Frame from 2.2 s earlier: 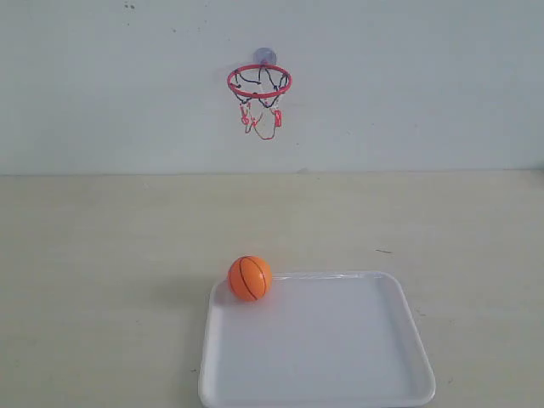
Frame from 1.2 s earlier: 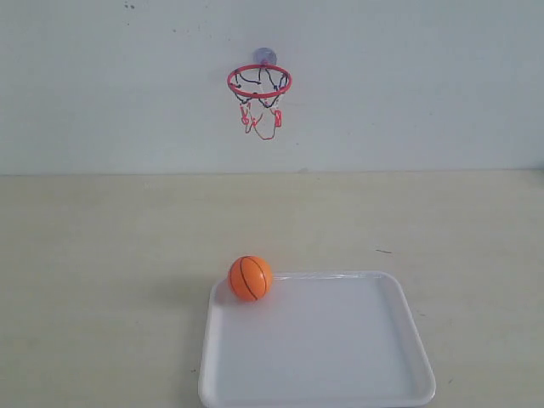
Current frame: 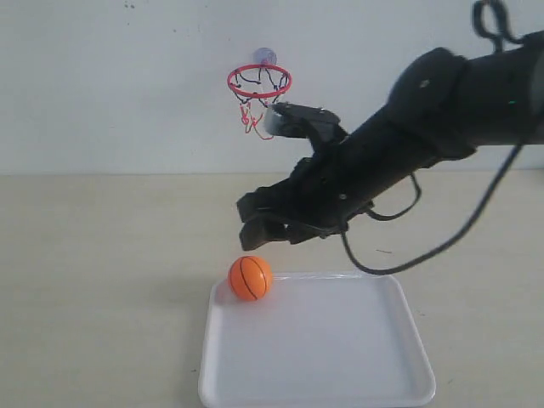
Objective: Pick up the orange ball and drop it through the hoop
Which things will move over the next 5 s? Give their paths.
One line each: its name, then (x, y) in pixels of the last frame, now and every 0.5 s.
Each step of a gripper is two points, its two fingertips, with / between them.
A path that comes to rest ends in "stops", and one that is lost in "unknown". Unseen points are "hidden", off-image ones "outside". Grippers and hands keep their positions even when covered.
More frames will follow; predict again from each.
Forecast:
orange toy basketball: (250, 278) (250, 278) (250, 278) (250, 279) (250, 266) (250, 230) (302, 116) (299, 63) (267, 54) (267, 51) (267, 49)
robot's right gripper: (244, 243)/(289, 238) (220, 264)/(261, 253) (227, 278)/(266, 265) (228, 284)/(267, 270) (231, 291)/(266, 279) (224, 238)/(262, 227) (292, 106)/(332, 108) (264, 36)/(300, 46) (249, 47)/(280, 62) (250, 36)/(282, 50) (250, 36)/(282, 50)

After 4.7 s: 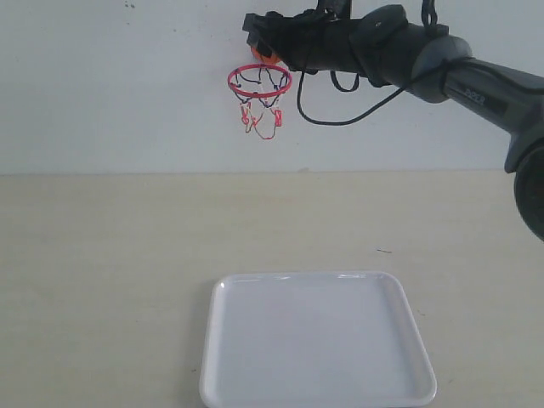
orange toy basketball: (267, 48) (267, 49) (253, 134) (237, 204) (213, 241) (182, 264) (159, 291) (145, 329) (156, 358) (168, 366) (173, 364)
robot's right gripper: (251, 36)/(282, 50) (248, 34)/(284, 50) (244, 33)/(288, 52) (237, 49)/(279, 67) (284, 40)/(322, 59) (311, 80)/(339, 98) (352, 74)/(352, 74) (403, 148)/(403, 148) (422, 198)/(422, 199) (426, 197)/(426, 198) (499, 213)/(499, 213)

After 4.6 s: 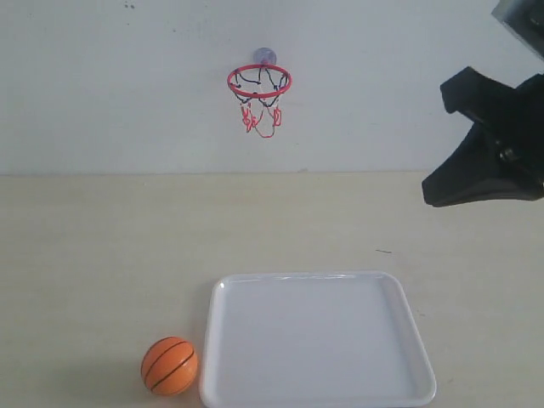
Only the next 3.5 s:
robot's right gripper: (425, 189)/(425, 189) (529, 218)/(530, 218) outside outside outside outside stops

